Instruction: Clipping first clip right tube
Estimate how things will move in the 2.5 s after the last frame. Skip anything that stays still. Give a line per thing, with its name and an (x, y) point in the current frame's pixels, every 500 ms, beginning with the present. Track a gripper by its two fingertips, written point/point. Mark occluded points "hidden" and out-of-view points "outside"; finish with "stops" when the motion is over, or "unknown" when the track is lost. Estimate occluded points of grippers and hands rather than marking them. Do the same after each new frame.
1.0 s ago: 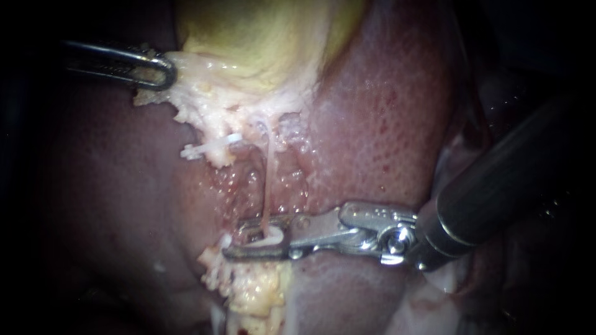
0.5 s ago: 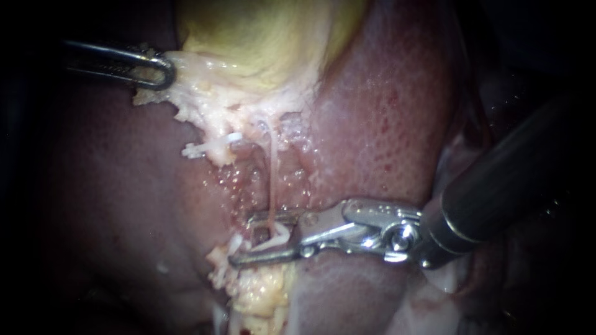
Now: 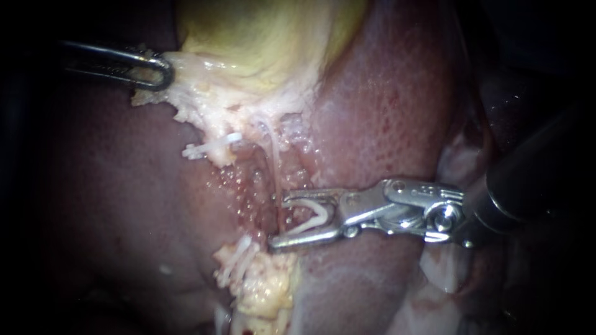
white surgical clip: (305, 215) (291, 234) (274, 250) stops
right gripper: (271, 244)/(284, 197) (259, 265)/(260, 217) (244, 285)/(238, 236) (237, 281)/(233, 234) (241, 280)/(235, 230) (240, 282)/(235, 236)

